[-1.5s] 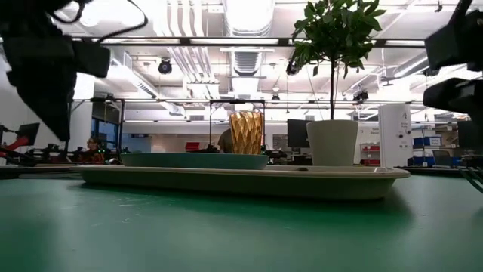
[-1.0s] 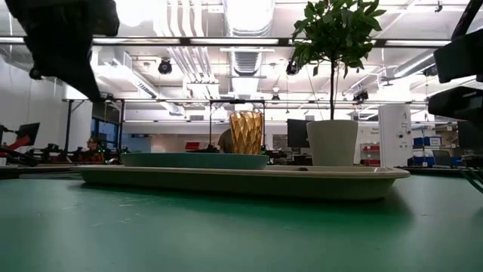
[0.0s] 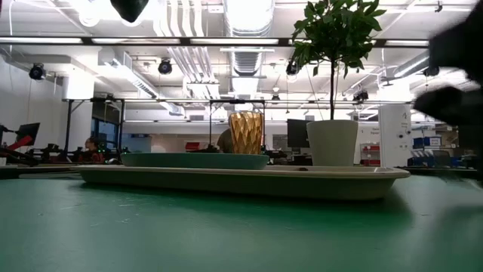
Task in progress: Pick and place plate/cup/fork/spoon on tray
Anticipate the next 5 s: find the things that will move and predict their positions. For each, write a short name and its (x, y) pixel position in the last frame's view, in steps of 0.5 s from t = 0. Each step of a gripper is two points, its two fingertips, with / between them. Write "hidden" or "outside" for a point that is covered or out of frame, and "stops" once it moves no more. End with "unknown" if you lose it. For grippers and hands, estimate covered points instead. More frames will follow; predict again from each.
metal fork with orange handle: (462, 174) (405, 126) (347, 79) (290, 32) (286, 30) (279, 37) (268, 70) (262, 137) (211, 204) (177, 225) (177, 225)
robot's left gripper: outside outside outside outside (291, 5)/outside outside (283, 4)/(283, 4) outside (270, 5)/(270, 5) (136, 45)/(136, 45) (187, 117)/(144, 115)
robot's right gripper: outside (342, 44)/(341, 45) outside outside outside outside outside (303, 29)/(300, 47) (289, 60)/(286, 77) (328, 37)/(319, 59) (350, 33)/(340, 51)

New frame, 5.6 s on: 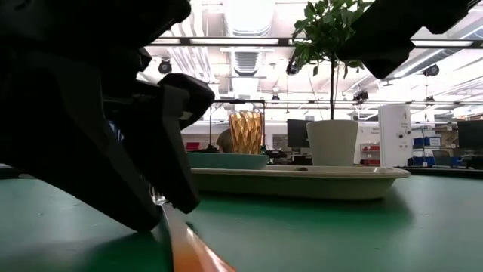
metal fork with orange handle: (177, 225) (174, 124) (171, 23) (252, 26) (268, 34) (271, 36) (278, 52) (285, 76) (307, 55) (321, 20) (331, 2)
robot's left gripper: (191, 208)/(158, 223) (163, 188)/(162, 188) outside (240, 28)/(240, 28) (248, 34)/(248, 34) (251, 33)/(251, 33) (255, 32)/(249, 40) (258, 9)/(250, 21) outside outside outside
robot's right gripper: (355, 35)/(343, 52) (356, 34)/(345, 51) outside/(370, 15) outside/(347, 37) (289, 4)/(284, 48) (268, 39)/(266, 58) (273, 74)/(273, 74) (291, 85)/(291, 85) (302, 64)/(302, 64) (303, 23)/(303, 23) outside

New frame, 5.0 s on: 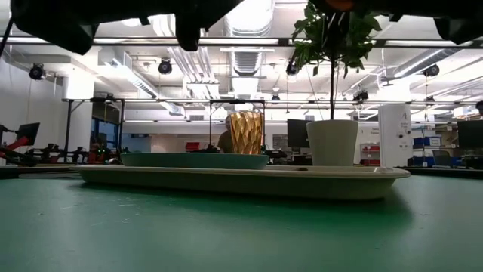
metal fork with orange handle: (331, 2) (326, 3) (321, 5) (302, 26) (290, 46) (280, 66) (278, 69) (287, 57) (300, 57) (306, 61) (307, 63)
robot's left gripper: outside outside outside outside (279, 29)/(279, 29) (279, 46)/(279, 46) (281, 59)/(281, 59) (286, 56)/(286, 56) (299, 39)/(299, 39) (309, 47)/(309, 47) (308, 48)/(308, 48)
robot's right gripper: outside outside outside (279, 5)/(279, 14) (299, 18)/(297, 37) (343, 10)/(333, 30) (354, 17)/(342, 34) outside/(324, 15) outside/(309, 16) stops

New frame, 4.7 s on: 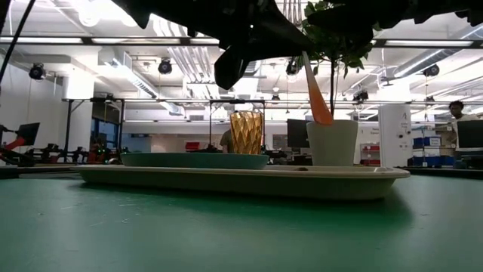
metal fork with orange handle: (306, 62) (307, 64) (306, 67) (306, 70) (306, 71) (307, 72) (302, 77) (297, 88) (305, 111) (312, 135) (316, 151)
robot's left gripper: (308, 48)/(308, 48) (308, 47)/(308, 47) (309, 47)/(309, 47) (308, 48)/(308, 48) (308, 47)/(308, 47) (307, 50)/(308, 48) (280, 54)/(287, 42) (255, 48)/(261, 39) (232, 51)/(237, 40) (226, 47)/(233, 36) (226, 48)/(232, 37)
robot's right gripper: outside/(310, 18) outside/(308, 19) (295, 3)/(290, 23) (284, 7)/(283, 13) (287, 11)/(287, 11) (284, 23)/(284, 24) (287, 39)/(287, 39) (289, 60)/(289, 60) (310, 98)/(310, 98) (311, 118)/(311, 118) (311, 122)/(314, 125)

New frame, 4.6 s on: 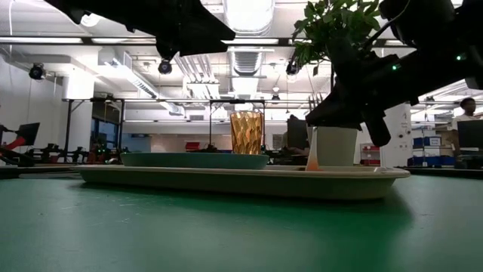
metal fork with orange handle: (314, 140) (316, 154) (319, 167) (320, 173) (320, 173) (321, 173) (324, 173) (329, 173) stops
robot's left gripper: (226, 47)/(232, 37) (226, 48)/(232, 37) (225, 51)/(231, 38) (226, 56)/(230, 45) (227, 20)/(231, 11) (223, 31)/(226, 24) stops
robot's right gripper: (309, 120)/(310, 120) (310, 122)/(315, 127) (315, 123)/(323, 130) (321, 117)/(321, 118) (330, 158)/(330, 158) (329, 166)/(329, 166) (321, 176)/(321, 176) (326, 169)/(326, 169) (329, 168)/(329, 168) (297, 153)/(297, 153) (297, 181)/(297, 181)

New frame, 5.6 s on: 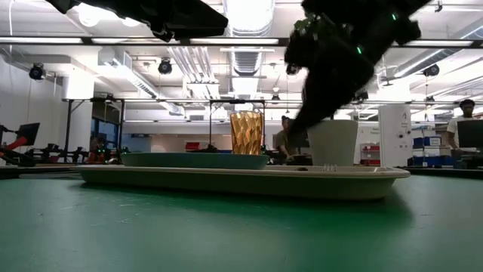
amber faceted cup: (246, 140) (246, 140) (246, 140) (246, 140) (246, 140) (252, 127) (273, 105) (283, 124) (281, 133) stops
robot's left gripper: (223, 31)/(226, 24) (200, 8)/(206, 2) (185, 14)/(188, 7) (185, 15)/(188, 8) (185, 15)/(188, 8) (185, 15)/(188, 8) (185, 15)/(188, 8) (185, 16)/(188, 8) (185, 16)/(188, 8) (185, 15)/(188, 8) (193, 34)/(194, 17)
robot's right gripper: (292, 139)/(292, 139) (252, 78)/(252, 78) (238, 91)/(238, 91) (246, 105)/(246, 103) (249, 120)/(250, 118) (250, 108)/(250, 108) (275, 73)/(275, 73) (287, 97)/(287, 97) (283, 101)/(283, 101) (278, 90)/(277, 91) (276, 7)/(271, 13)

